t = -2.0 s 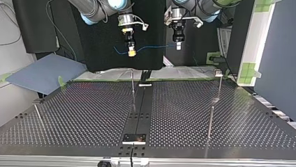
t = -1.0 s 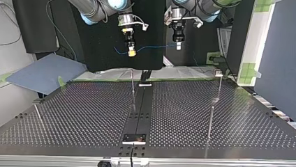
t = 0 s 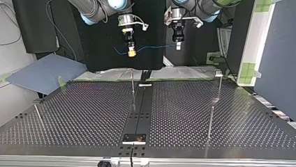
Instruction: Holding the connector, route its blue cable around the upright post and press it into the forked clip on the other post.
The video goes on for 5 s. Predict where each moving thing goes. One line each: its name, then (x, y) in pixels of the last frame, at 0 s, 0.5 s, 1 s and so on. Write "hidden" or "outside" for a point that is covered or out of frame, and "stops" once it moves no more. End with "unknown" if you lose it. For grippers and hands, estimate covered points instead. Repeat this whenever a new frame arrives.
blue cable with connector: (163, 47) (163, 44) (162, 41) (163, 45) (165, 53) (168, 62) (174, 72) (182, 84) (188, 95) (190, 102) (190, 106)
robot's left gripper: (178, 48) (173, 46) (167, 39) (171, 45) (174, 55) (181, 61) (192, 77) (216, 91) (238, 104) (237, 116) (240, 119)
robot's right gripper: (132, 53) (137, 50) (135, 43) (133, 50) (135, 59) (134, 69) (133, 82) (138, 90) (142, 101) (141, 111) (142, 112)

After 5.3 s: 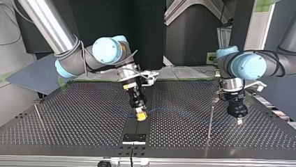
blue cable with connector: (190, 109) (189, 112) (187, 109) (185, 106) (185, 102) (183, 98) (182, 94) (180, 92) (179, 90) (177, 89) (175, 89)
robot's left gripper: (240, 123) (231, 124) (222, 118) (218, 116) stops
robot's right gripper: (143, 114) (143, 118) (145, 111) (147, 99) (147, 89) (142, 82) (138, 67) (134, 55) (128, 53) (124, 49) (122, 53)

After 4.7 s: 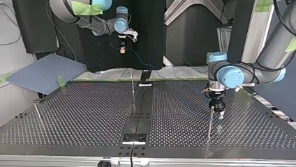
blue cable with connector: (176, 89) (175, 88) (175, 88) (176, 88) (175, 87) (176, 86) (177, 85) (178, 85) (178, 85) (177, 83) (175, 79)
robot's left gripper: (217, 115) (218, 115) (218, 115) (219, 115) (219, 115) (218, 114) (215, 115) (217, 113) (217, 111) (213, 110) (212, 108)
robot's right gripper: (123, 49) (121, 54) (119, 53) (119, 55) (114, 60) (114, 60) (115, 59) stops

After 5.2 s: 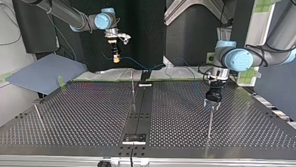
blue cable with connector: (174, 77) (175, 73) (176, 70) (176, 70) (176, 71) (175, 73) (175, 76) (175, 79) (173, 84) (172, 90) (174, 90)
robot's left gripper: (212, 107) (220, 101) (221, 99) (223, 100) (234, 99) (243, 96) (239, 98) (241, 111) (241, 121) (240, 136) (238, 137)
robot's right gripper: (117, 59) (117, 59) (117, 59) (117, 59) (117, 59) (115, 61) (111, 62) stops

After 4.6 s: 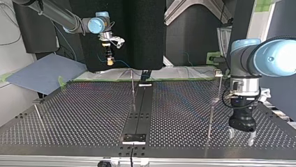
blue cable with connector: (172, 91) (174, 90) (176, 87) (175, 84) stops
robot's left gripper: (242, 139) (238, 136) (230, 127) (221, 116) (221, 116) (216, 106) (214, 93) (227, 94) (244, 105) (237, 111) (227, 100)

